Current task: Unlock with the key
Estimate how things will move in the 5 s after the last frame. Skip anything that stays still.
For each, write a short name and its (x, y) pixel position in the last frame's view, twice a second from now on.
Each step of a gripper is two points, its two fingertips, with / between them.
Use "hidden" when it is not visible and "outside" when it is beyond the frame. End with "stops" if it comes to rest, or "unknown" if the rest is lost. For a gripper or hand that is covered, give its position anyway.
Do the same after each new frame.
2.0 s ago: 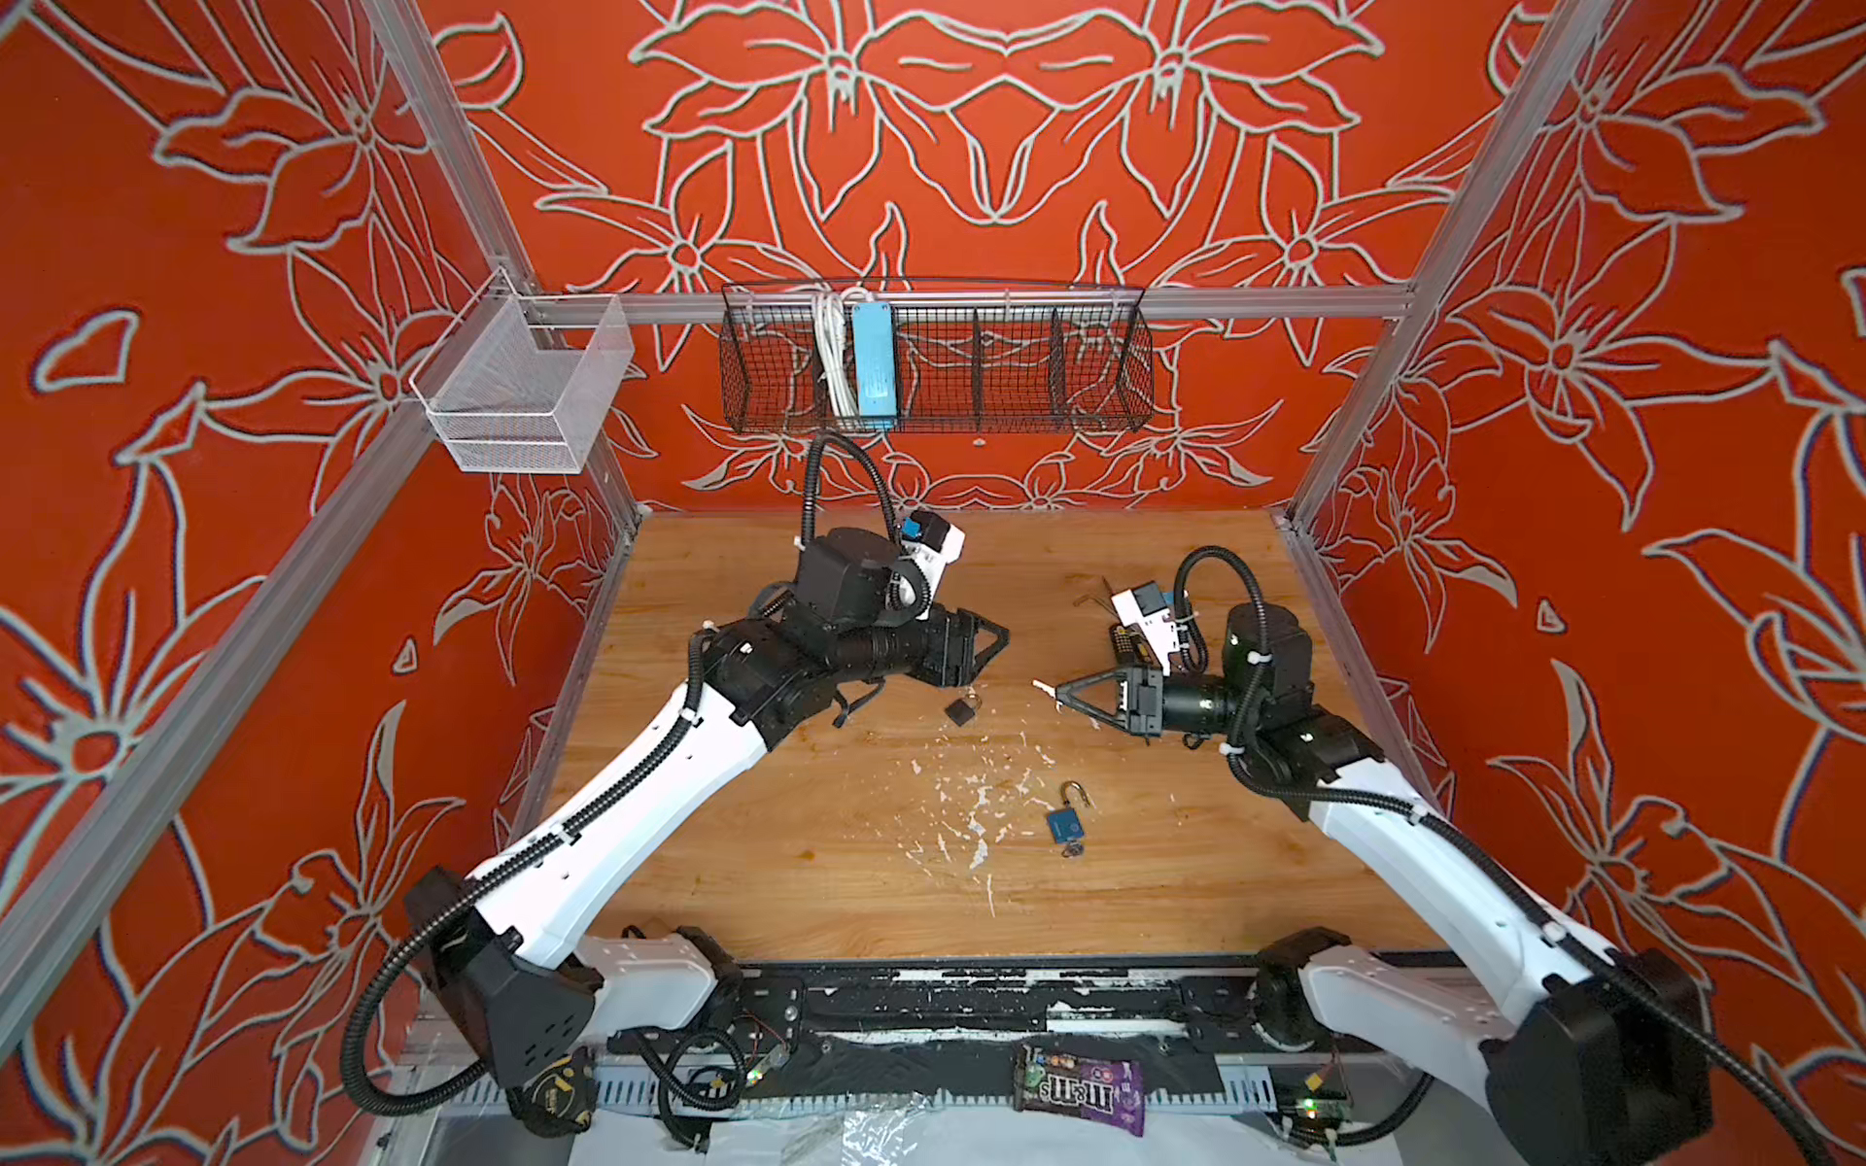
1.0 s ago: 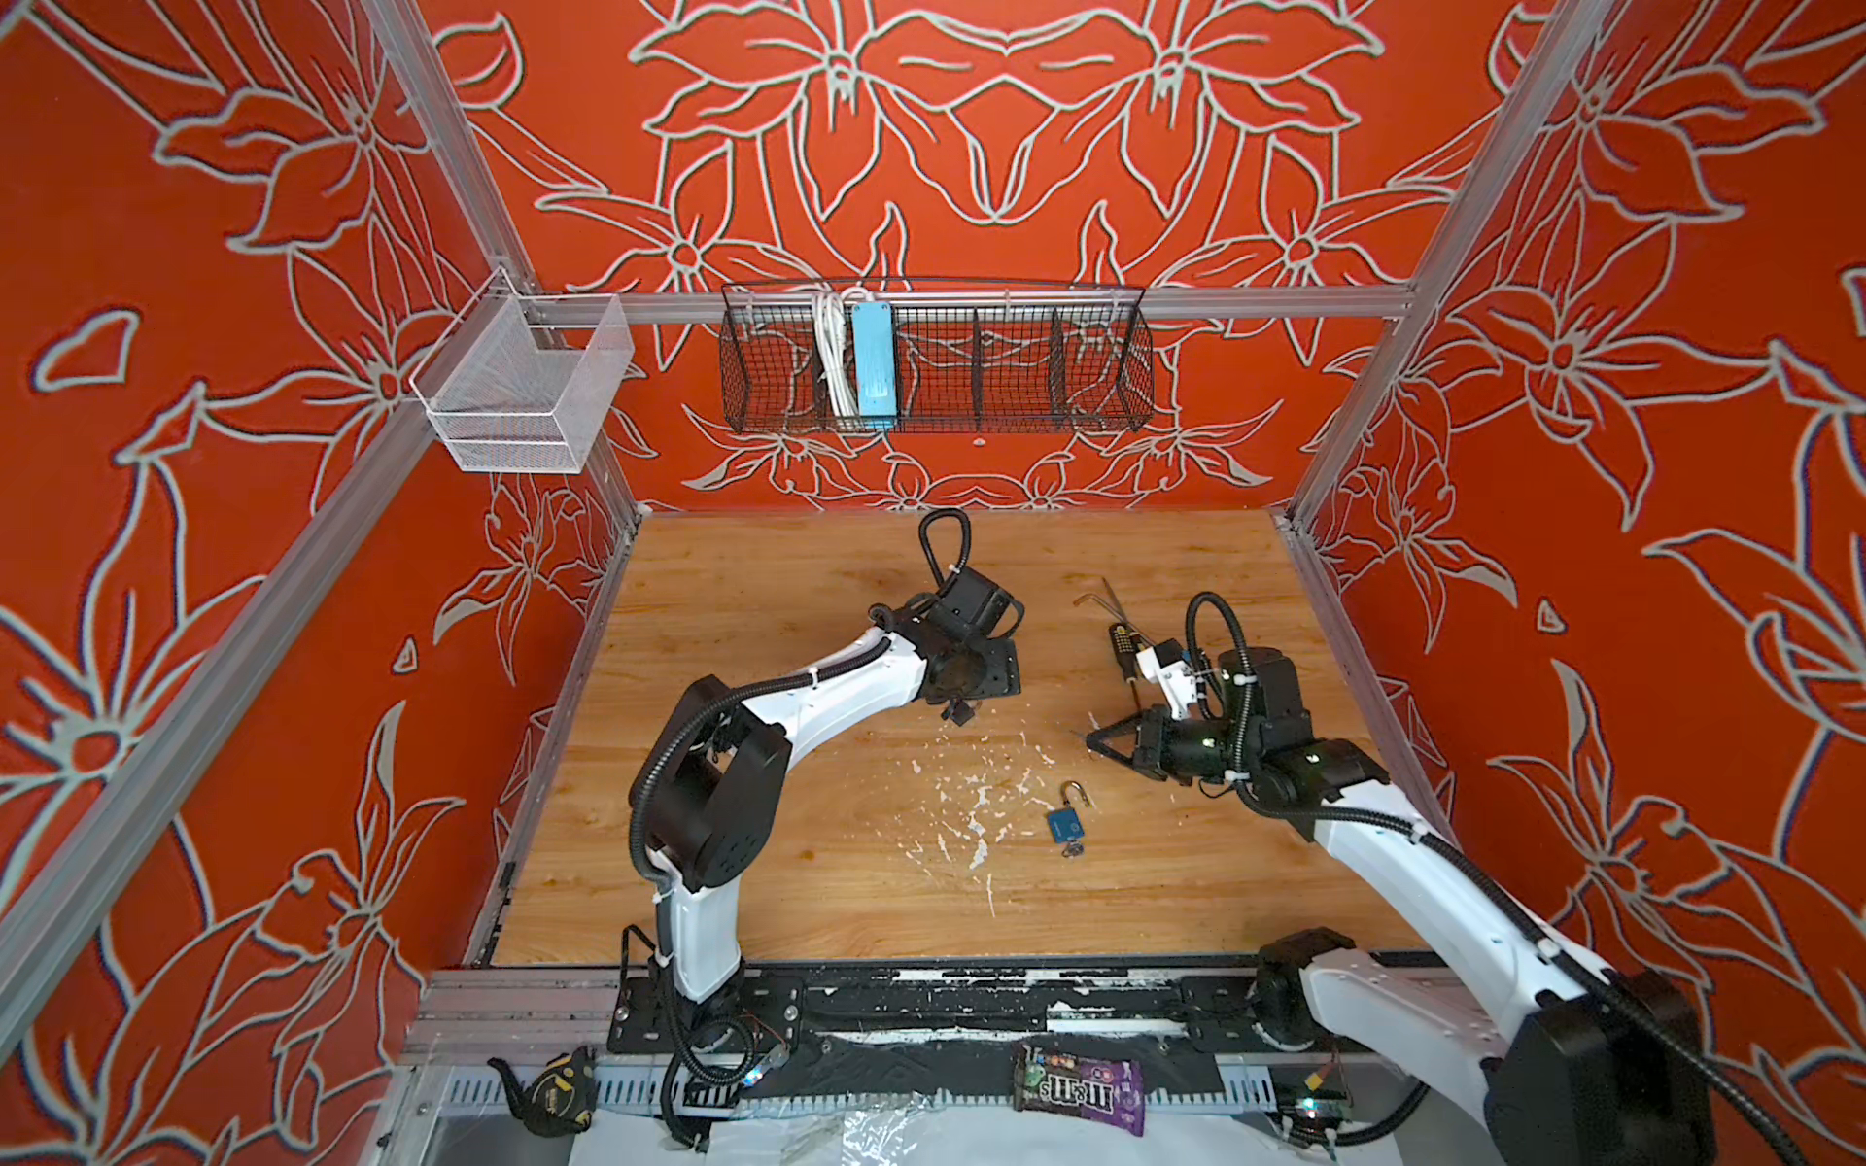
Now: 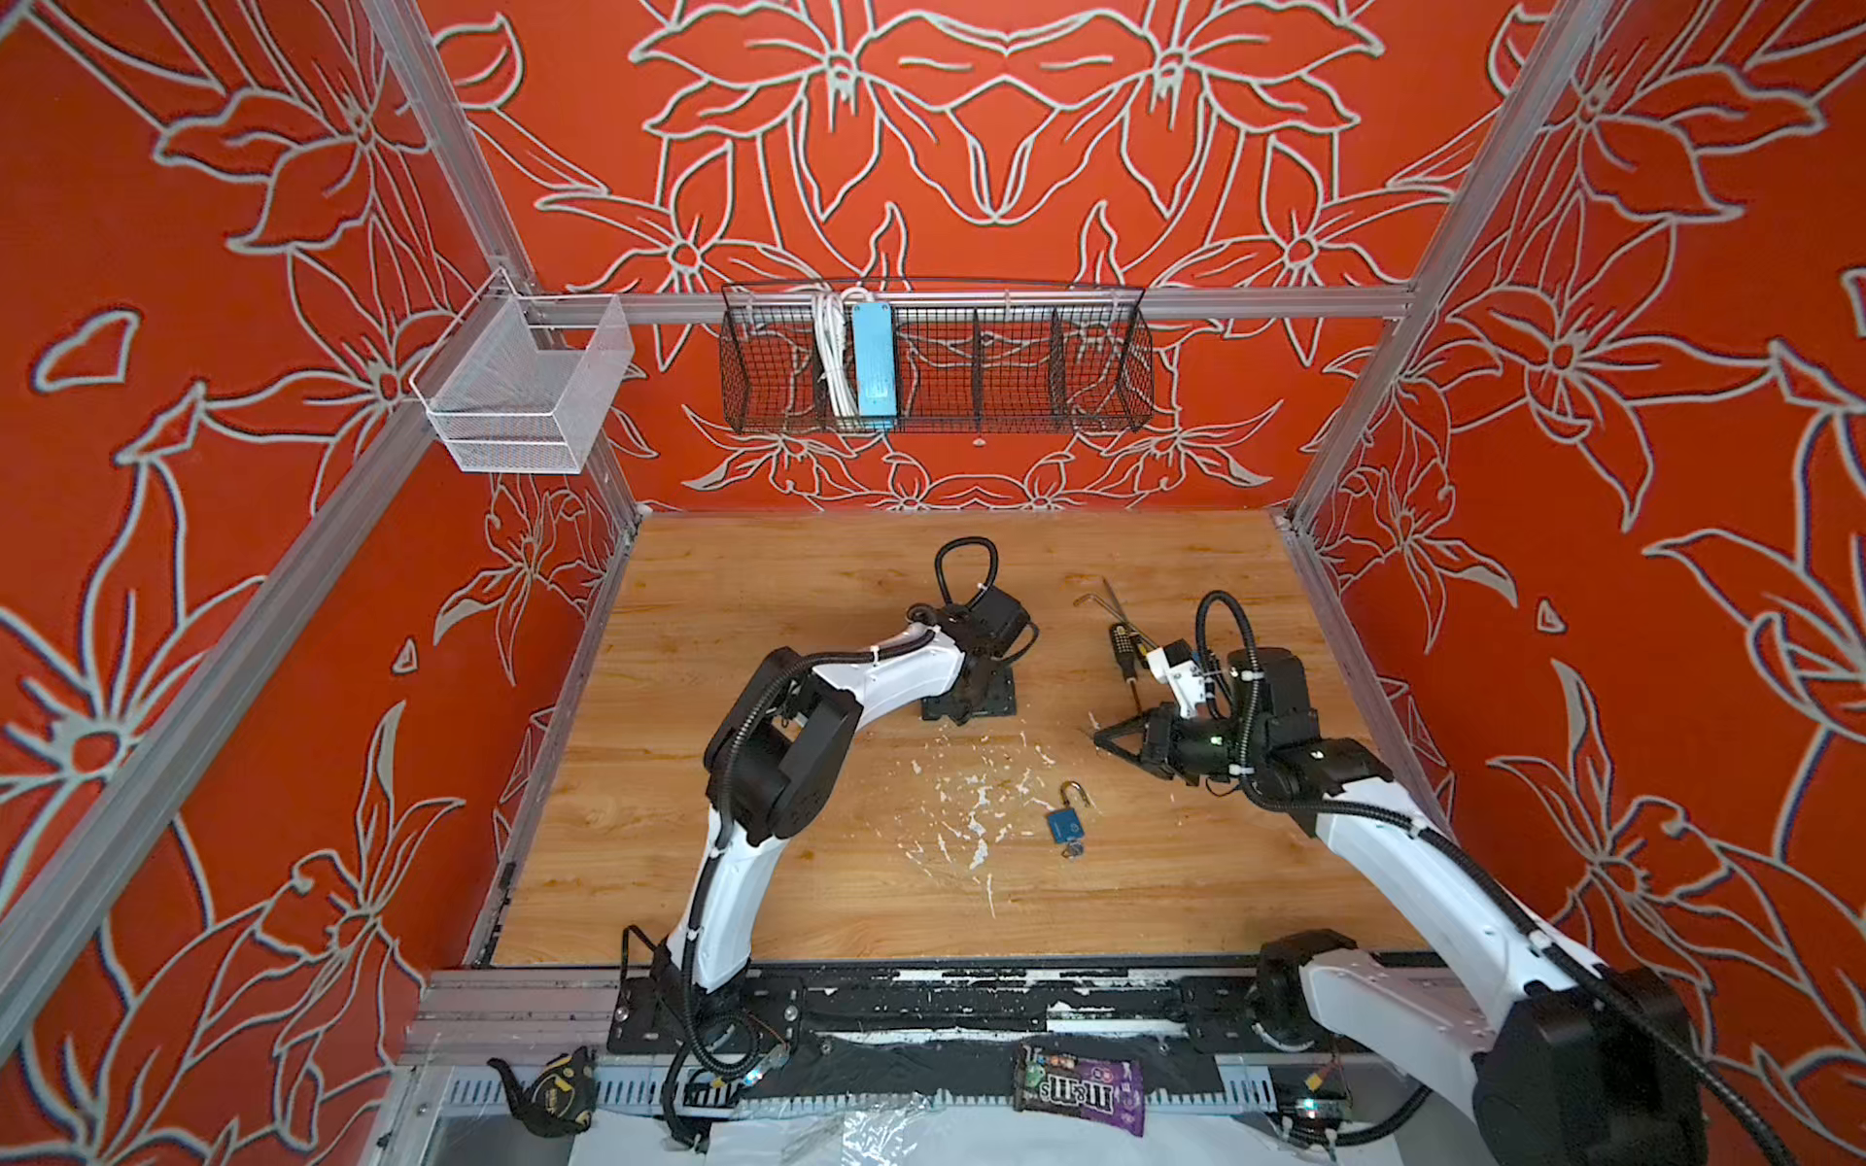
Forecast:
robot's left gripper: (946, 706)/(1000, 702) (960, 725)/(1011, 719) (954, 717)/(1002, 711) (955, 712)/(993, 706) (957, 712)/(984, 707) (935, 732)/(961, 726) (940, 737)/(968, 731) (945, 736)/(968, 731) (943, 738)/(962, 733) (956, 733)/(976, 723) (998, 740)/(1016, 725)

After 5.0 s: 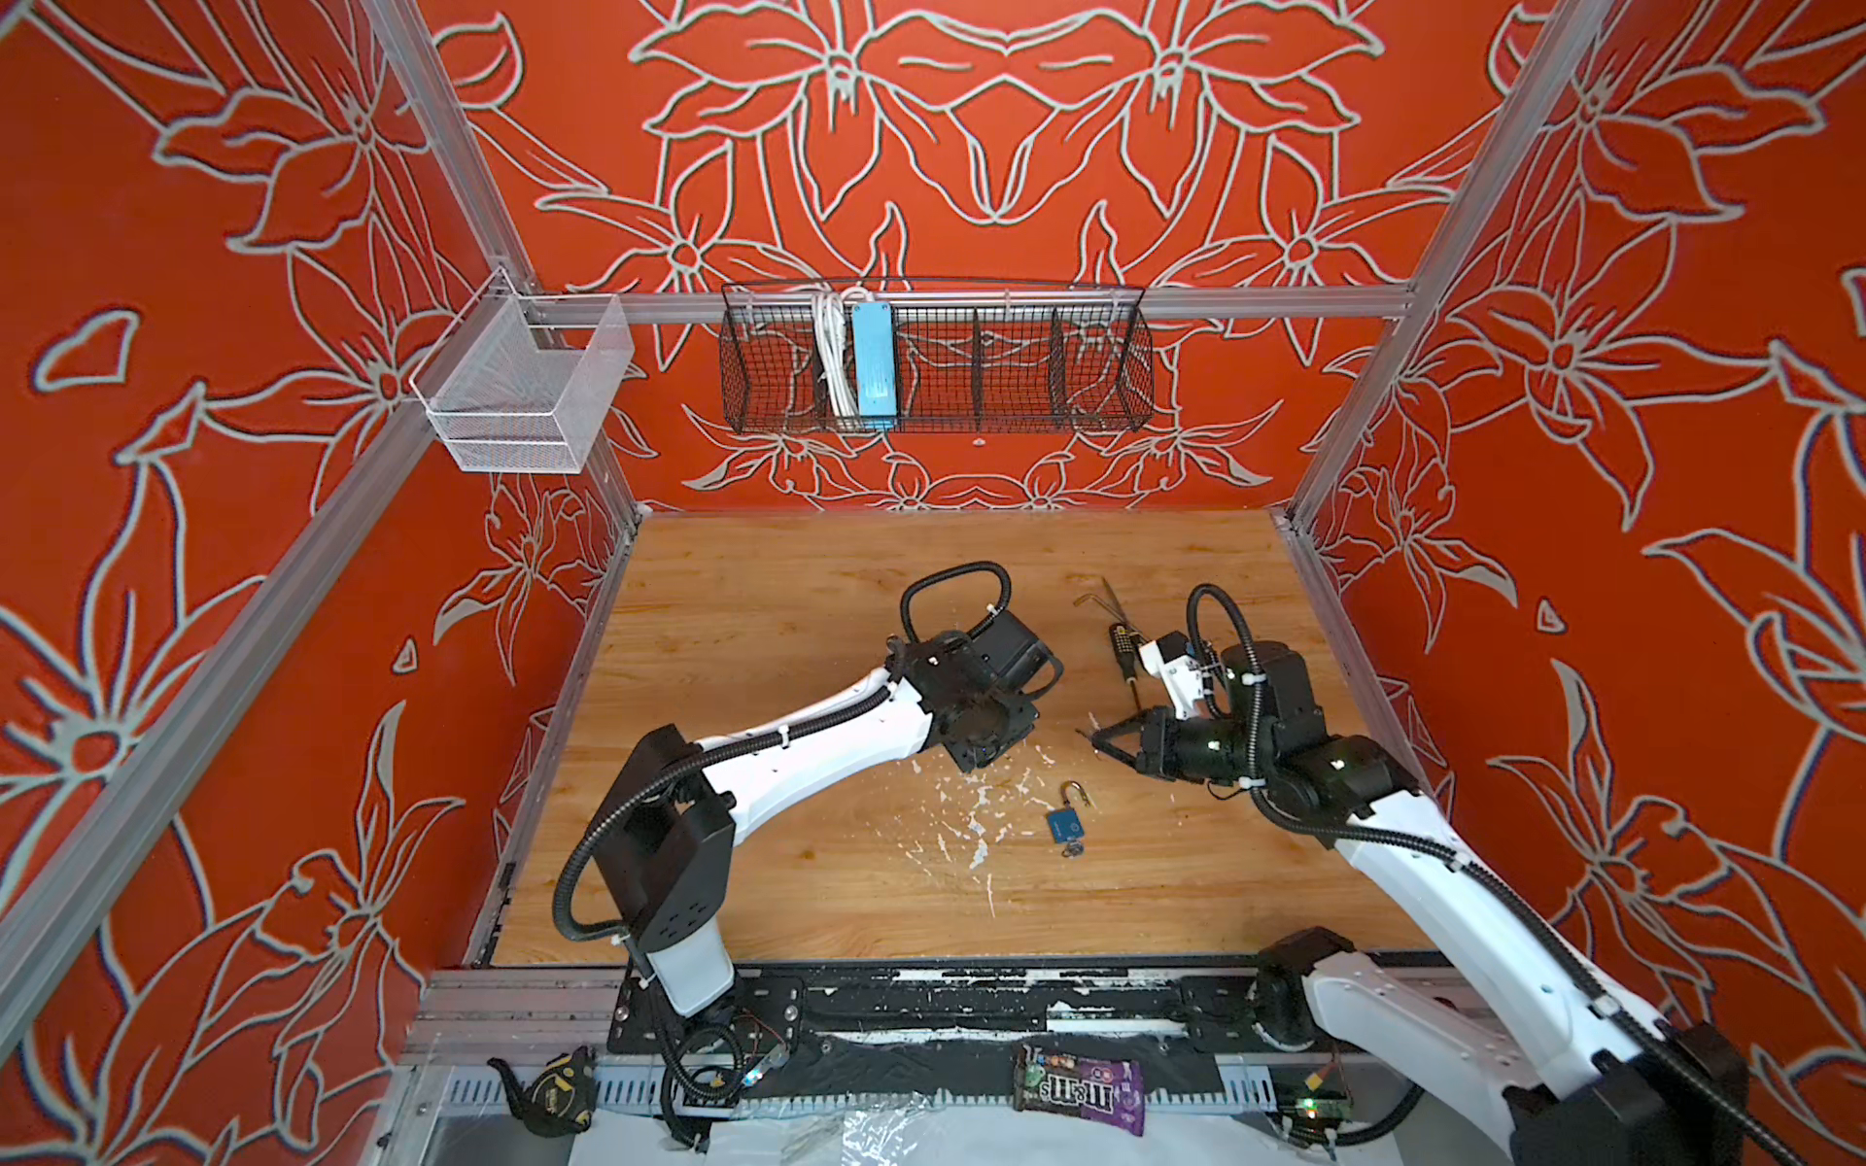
small silver key: (1093, 726) (1078, 742) (1061, 746) (1055, 737) (1058, 735) (1054, 724) hidden hidden hidden hidden hidden
robot's left gripper: (998, 740)/(1016, 725) (1020, 744)/(1036, 727) (1028, 738)/(1041, 719) (1033, 733)/(1045, 713) (1037, 733)/(1050, 713) (1043, 733)/(1055, 713) (1035, 721)/(1047, 701) (1013, 706)/(1025, 686) stops
robot's right gripper: (1095, 741)/(1096, 741) (1085, 751)/(1086, 751) (1066, 752)/(1067, 752) (1063, 745)/(1064, 745) (1064, 742)/(1065, 742) (1061, 735)/(1062, 735) (1047, 721)/(1048, 721) stops

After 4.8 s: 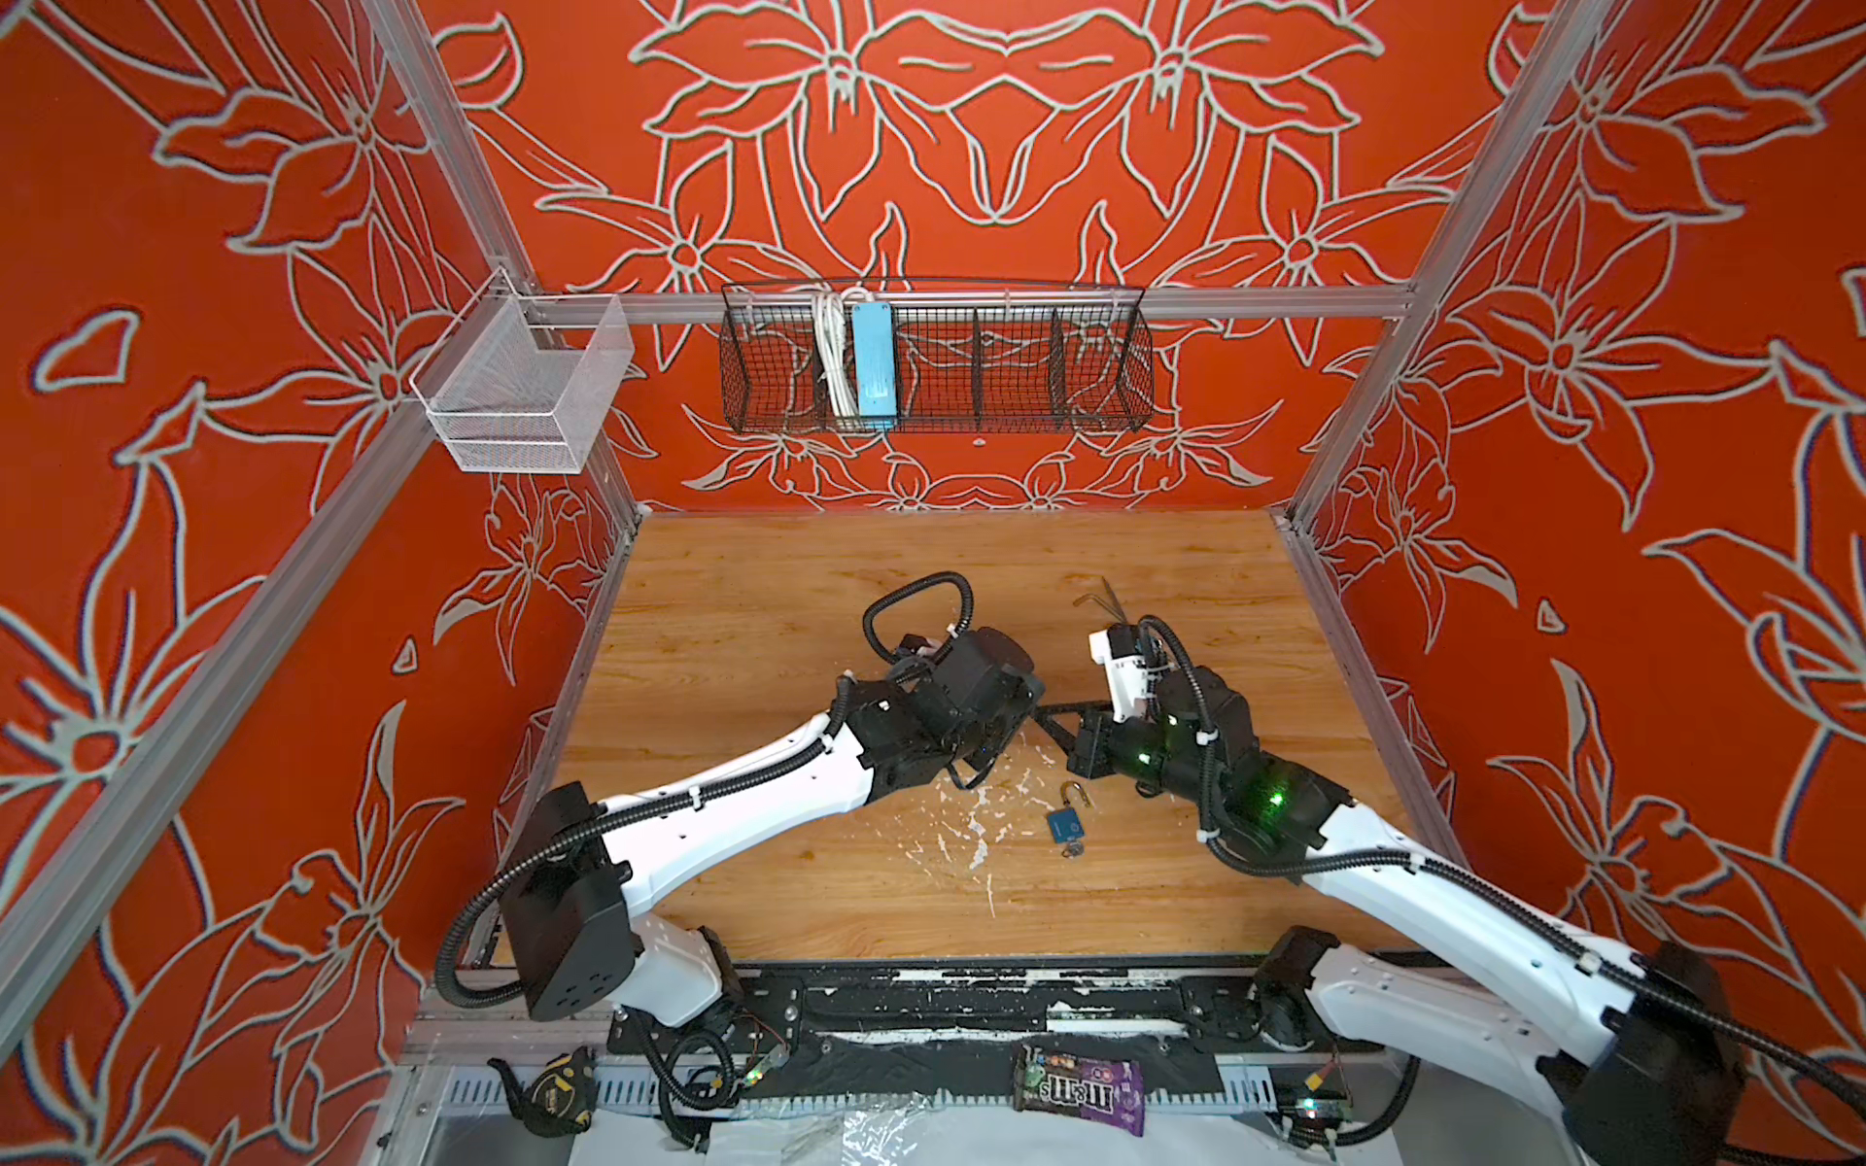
robot's left gripper: (1017, 709)/(1030, 690) (1007, 699)/(1020, 680) (1004, 698)/(1017, 678) (1005, 697)/(1018, 678) (1009, 693)/(1021, 674) (1013, 684)/(1024, 664) (1013, 679)/(1023, 659) (991, 692)/(1004, 673) (959, 686)/(978, 674) (965, 707)/(987, 712) (977, 701)/(998, 710)
robot's right gripper: (1035, 715)/(1036, 715) (1039, 721)/(1045, 720) (1032, 706)/(1041, 706) (1026, 705)/(1033, 706) (1026, 701)/(1026, 701) (1026, 689)/(1027, 690) (1027, 686)/(1028, 686) (1028, 691)/(1031, 693) (1031, 675)/(1045, 680) (1014, 678)/(1039, 683) (995, 664)/(1028, 669)

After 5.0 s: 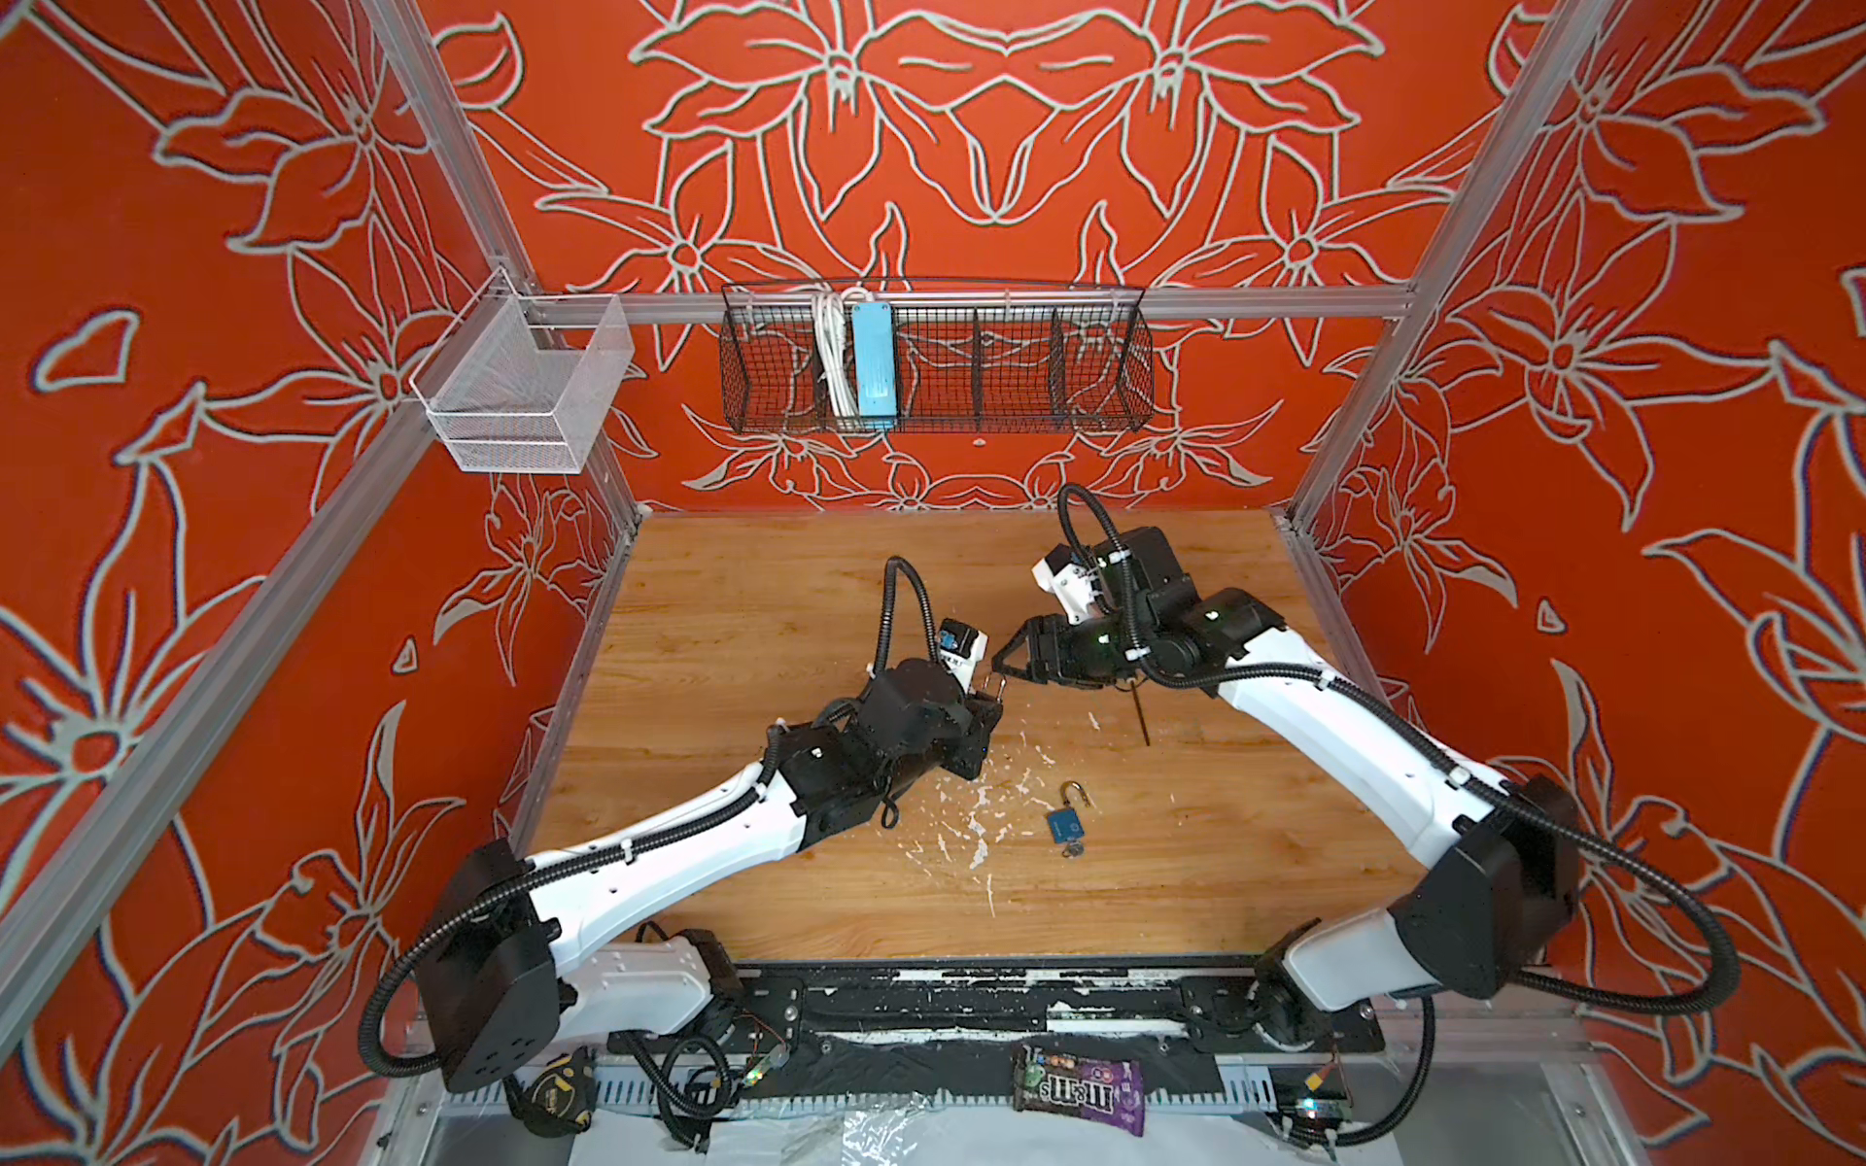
small dark padlock: hidden hidden (993, 700) (988, 700) (980, 703) hidden hidden hidden (942, 767) stops
small silver key: (991, 673) (993, 677) (995, 680) (996, 686) hidden hidden hidden hidden (939, 790) stops
robot's left gripper: (977, 701)/(998, 710) (975, 701)/(996, 710) (971, 704)/(992, 713) (966, 706)/(987, 716) (956, 705)/(977, 713) (929, 748)/(951, 749) (929, 770)/(950, 769) (926, 772)/(956, 771) (886, 721)/(948, 709) (659, 747)/(730, 718) (709, 710)/(778, 700)
robot's right gripper: (995, 664)/(1028, 669) (990, 667)/(1027, 668) (994, 669)/(1033, 665) (1002, 682)/(1040, 677) (1035, 685)/(1074, 681) (1059, 722)/(1097, 720) (1062, 720)/(1099, 723) (1066, 719)/(1103, 724) (1124, 677)/(1174, 686) (1249, 684)/(1326, 708) (1175, 689)/(1243, 690)

